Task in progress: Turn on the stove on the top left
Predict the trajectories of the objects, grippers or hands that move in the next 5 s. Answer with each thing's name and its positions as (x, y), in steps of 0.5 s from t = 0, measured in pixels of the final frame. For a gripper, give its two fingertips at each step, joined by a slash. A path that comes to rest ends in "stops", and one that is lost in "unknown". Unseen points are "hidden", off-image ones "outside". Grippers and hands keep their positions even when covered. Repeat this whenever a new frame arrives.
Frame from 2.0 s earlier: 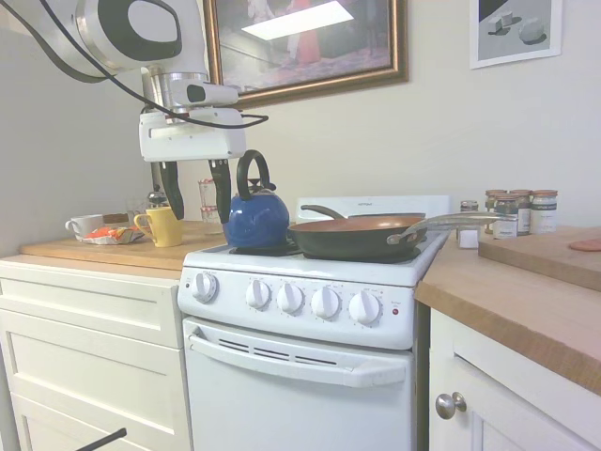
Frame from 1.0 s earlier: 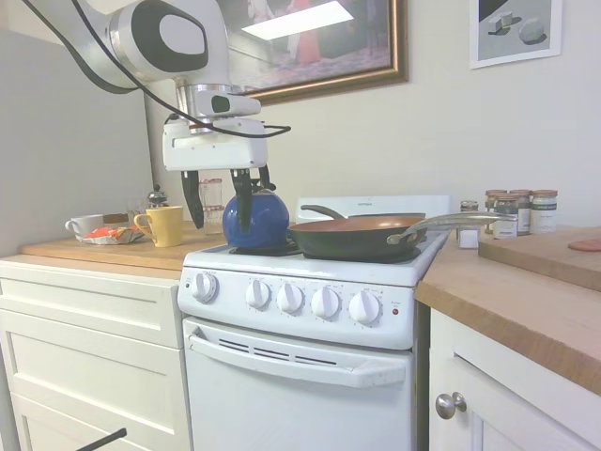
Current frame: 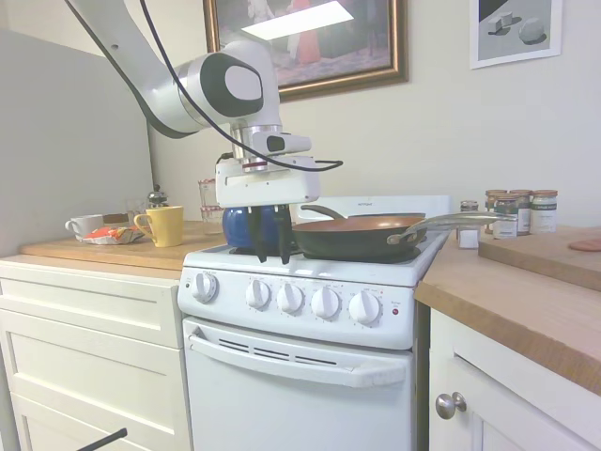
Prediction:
gripper: (283, 256)/(266, 255) (291, 267)/(289, 267) (300, 276)/(300, 276) (303, 284)/(303, 284) (304, 282)/(304, 282) (303, 276)/(303, 276) (297, 278)/(297, 278) (297, 281)/(297, 281) (295, 281)/(295, 281) (287, 287)/(287, 287) (285, 284)/(285, 284)

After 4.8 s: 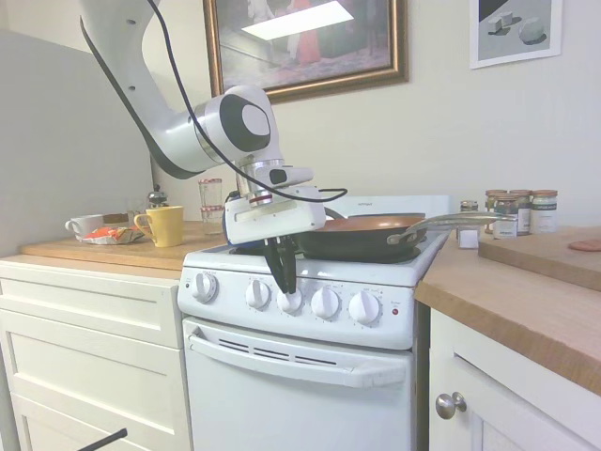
gripper: (286, 284)/(286, 284) (271, 286)/(271, 286) (265, 296)/(265, 296) (268, 293)/(268, 293) (276, 281)/(276, 281) (275, 280)/(275, 280) (274, 283)/(274, 283) (273, 286)/(273, 286) (274, 294)/(274, 294) (278, 302)/(278, 302) (275, 291)/(275, 291)

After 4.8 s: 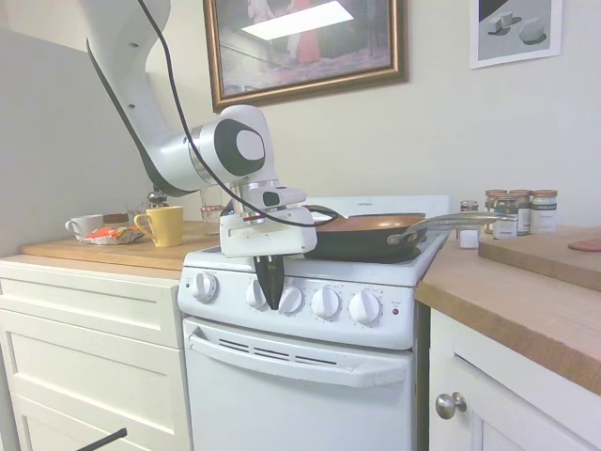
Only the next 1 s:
gripper: (276, 300)/(276, 300) (270, 270)/(270, 270) (255, 244)/(252, 244)

